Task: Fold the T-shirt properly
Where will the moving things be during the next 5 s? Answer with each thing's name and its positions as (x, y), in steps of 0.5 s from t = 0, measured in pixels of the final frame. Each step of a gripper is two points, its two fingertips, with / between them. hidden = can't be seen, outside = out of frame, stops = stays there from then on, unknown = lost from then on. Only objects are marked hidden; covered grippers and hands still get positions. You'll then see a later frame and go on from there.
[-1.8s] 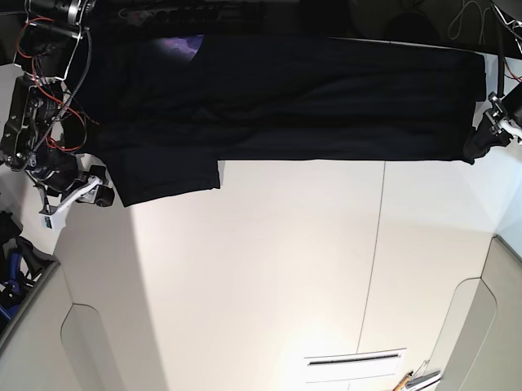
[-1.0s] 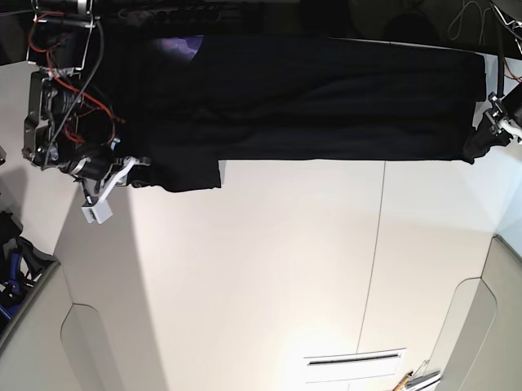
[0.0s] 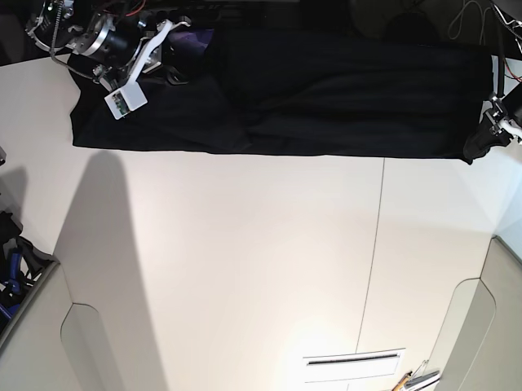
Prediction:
black T-shirt with sun print: (277, 93) (277, 93) (277, 93) (277, 93) (277, 93) (277, 93) (277, 93) (277, 93) (273, 93) (269, 93) (256, 93)
robot's left gripper: (470, 159)/(465, 160) (472, 163)/(465, 164) (482, 166)/(476, 168) (489, 144)/(483, 146) (489, 133)/(478, 137) (491, 129)/(480, 133) (479, 122)/(471, 128) (476, 123)/(469, 129) (476, 130)/(475, 130) (462, 137)/(462, 138) (413, 138)/(412, 137)
robot's right gripper: (179, 81)/(178, 82) (185, 79)/(169, 88) (184, 115)/(166, 125) (182, 117)/(168, 123) (173, 119)/(159, 123) (156, 118)/(143, 122) (157, 118)/(143, 122) (157, 118)/(143, 122) (158, 118)/(144, 123) (158, 118)/(144, 123) (156, 137)/(141, 143)

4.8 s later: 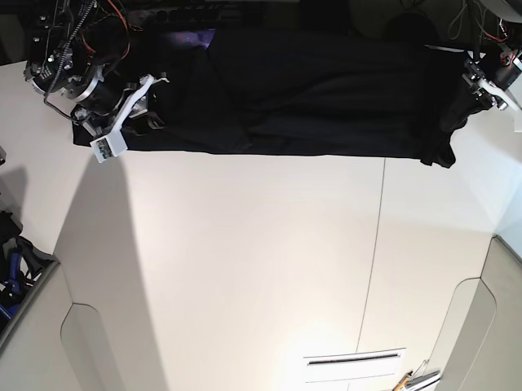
black T-shirt with sun print: (266, 93) (242, 93) (231, 93) (228, 93) (226, 93) (225, 93) (224, 93) (223, 93) (220, 96) (209, 109) (223, 113)
robot's left gripper: (443, 133)/(442, 132) (351, 140)/(350, 139) (287, 131)/(286, 130) (273, 137)/(272, 136) (264, 130)/(258, 123) (260, 132)/(254, 125) (260, 132)/(254, 125) (260, 138)/(254, 130) (266, 137)/(260, 130) (368, 133)/(367, 132) (341, 109)/(340, 109)
robot's right gripper: (157, 127)/(143, 132) (133, 139)/(118, 143) (85, 144)/(70, 146) (86, 145)/(72, 147) (87, 145)/(72, 147) (75, 144)/(59, 144) (73, 127)/(55, 124) (96, 113)/(86, 106) (96, 116)/(95, 116) (82, 142)/(80, 142) (102, 165)/(100, 165)

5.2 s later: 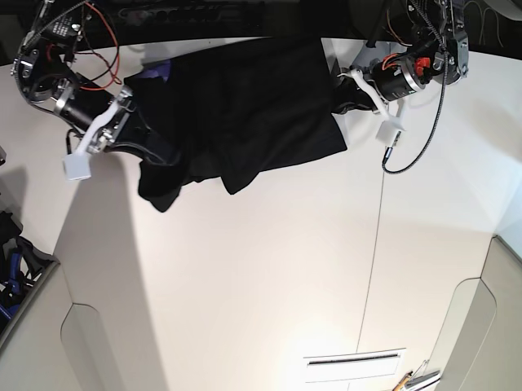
black T-shirt with sun print: (237, 112) (259, 114) (260, 113) (261, 111) (258, 109) (253, 106) (257, 122) (256, 139) (247, 147) (237, 155) (120, 169)
robot's left gripper: (322, 106)/(321, 106) (321, 106)/(320, 106) (321, 107)/(320, 106) (319, 109)/(318, 109) (348, 145)/(347, 145) (266, 81)/(266, 80) (299, 129)/(298, 128) (304, 198)/(303, 197) (373, 203)/(372, 203) (375, 190)/(374, 190) (374, 193)/(373, 193)
robot's right gripper: (161, 162)/(160, 163) (284, 147)/(282, 148) (302, 138)/(297, 141) (319, 137)/(299, 150) (281, 192)/(281, 192) (238, 157)/(238, 157) (211, 165)/(211, 165) (222, 196)/(222, 196) (284, 158)/(284, 158) (222, 161)/(222, 161) (103, 173)/(103, 173)

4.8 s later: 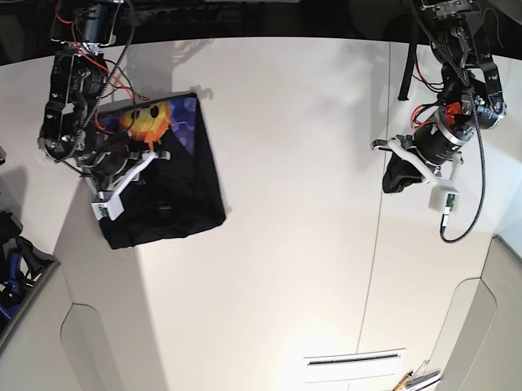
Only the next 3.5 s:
black T-shirt with sun print: (155, 171) (98, 167) stops
robot's left gripper: (374, 193)/(373, 193) (374, 194)/(373, 194) (395, 195)/(394, 194) (429, 103)/(428, 102) (428, 11)/(427, 10) outside outside (345, 18)/(344, 18)
robot's right gripper: (143, 175)/(143, 175) (88, 180)/(88, 180) (80, 223)/(80, 223) (96, 115)/(96, 115) (99, 26)/(99, 26) outside outside (176, 9)/(176, 9)

